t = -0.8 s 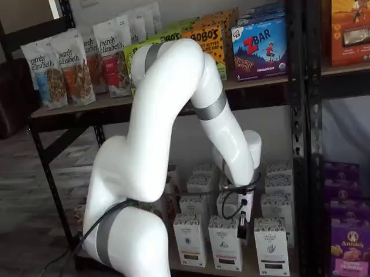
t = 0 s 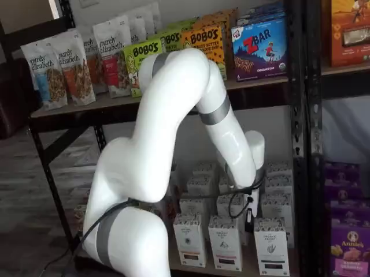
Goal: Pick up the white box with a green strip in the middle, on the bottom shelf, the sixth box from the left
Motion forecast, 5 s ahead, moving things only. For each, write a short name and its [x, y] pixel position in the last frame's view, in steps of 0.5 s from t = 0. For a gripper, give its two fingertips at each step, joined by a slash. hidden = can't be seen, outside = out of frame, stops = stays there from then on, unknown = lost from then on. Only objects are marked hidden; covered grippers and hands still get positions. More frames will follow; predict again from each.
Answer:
white box with green strip: [272, 248] [272, 248] [272, 248] [272, 248] [272, 248] [272, 248] [272, 248] [271, 248] [265, 250] [259, 251] [251, 252]
gripper: [248, 226]/[250, 204] [254, 226]/[255, 204] [260, 229]/[260, 207] [267, 234]/[267, 213] [268, 237]/[267, 217] [268, 236]/[268, 219] [268, 236]/[267, 219] [267, 235]/[267, 222] [265, 235]/[265, 223] [257, 239]/[257, 226] [246, 237]/[247, 224]

